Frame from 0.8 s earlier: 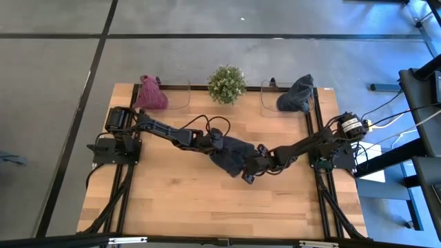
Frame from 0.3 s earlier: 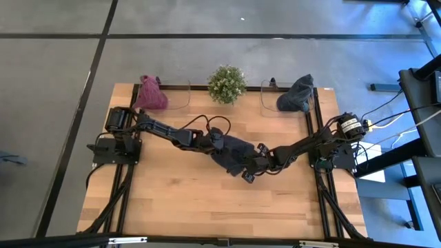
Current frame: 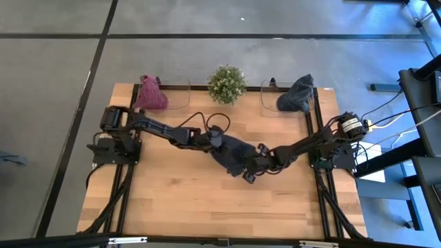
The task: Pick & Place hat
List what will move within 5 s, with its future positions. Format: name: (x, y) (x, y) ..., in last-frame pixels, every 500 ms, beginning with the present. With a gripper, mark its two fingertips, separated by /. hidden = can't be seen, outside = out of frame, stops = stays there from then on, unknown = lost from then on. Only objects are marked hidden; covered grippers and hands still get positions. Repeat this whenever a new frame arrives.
dark blue-gray hat: (233, 154) (238, 152) (266, 103) (280, 98) (287, 92) stops
robot's left gripper: (228, 147)/(231, 148) (225, 127)/(228, 130) (220, 131)/(223, 134) (220, 133)/(223, 136) (219, 122)/(222, 124) (218, 119)/(221, 121) (217, 119)/(221, 121) (217, 119)/(221, 122) (217, 119)/(221, 122) (213, 120)/(217, 123) (194, 117)/(196, 122)
robot's right gripper: (246, 165)/(246, 164) (252, 150)/(253, 149) (277, 102)/(278, 100) (293, 82)/(294, 80) (298, 73)/(299, 72) (294, 78)/(294, 76) (296, 83)/(296, 82) (297, 86)/(297, 85) (292, 87)/(292, 85) (292, 87)/(293, 79) (277, 114)/(279, 104)

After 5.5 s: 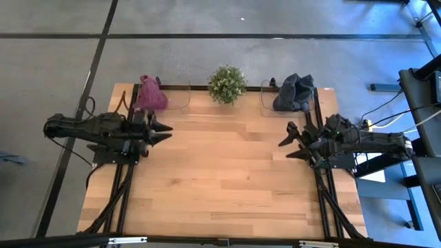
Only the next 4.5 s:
robot's right gripper: (285, 156)/(279, 146) (284, 157)/(278, 148) (287, 155)/(282, 146) (280, 149)/(277, 140) (273, 138)/(274, 130) (272, 140)/(273, 131) (276, 137)/(277, 127) stops

